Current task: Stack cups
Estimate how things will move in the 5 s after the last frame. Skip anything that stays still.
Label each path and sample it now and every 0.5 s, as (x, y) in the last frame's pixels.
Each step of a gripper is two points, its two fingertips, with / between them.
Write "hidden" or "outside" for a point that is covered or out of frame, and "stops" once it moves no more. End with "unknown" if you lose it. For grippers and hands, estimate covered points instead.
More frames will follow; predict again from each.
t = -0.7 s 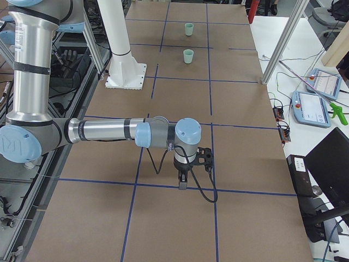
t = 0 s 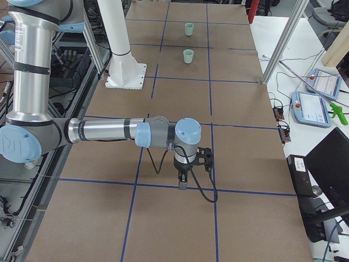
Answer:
pale green cup: (189, 29) (189, 29) (189, 29) (189, 29) (189, 29) (190, 29) (190, 29) (196, 26) (202, 23) (197, 34) (192, 45)
right gripper: outside outside outside (194, 16)/(194, 14) (192, 22)/(192, 19) (192, 24)/(192, 22) (191, 25)/(191, 24) (196, 22)/(196, 21) (202, 18)/(202, 17) (197, 29)/(197, 28) (192, 38)/(192, 37)

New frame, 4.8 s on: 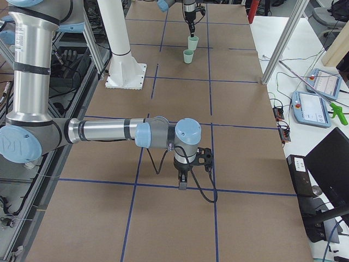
pale green cup: (193, 43) (191, 48) (189, 53) stops
right gripper: (193, 38)/(193, 37) (192, 40)/(192, 38) (191, 42)/(191, 39) (192, 31)/(192, 29) (194, 18)/(194, 15) (195, 9)/(195, 7) outside outside outside outside outside

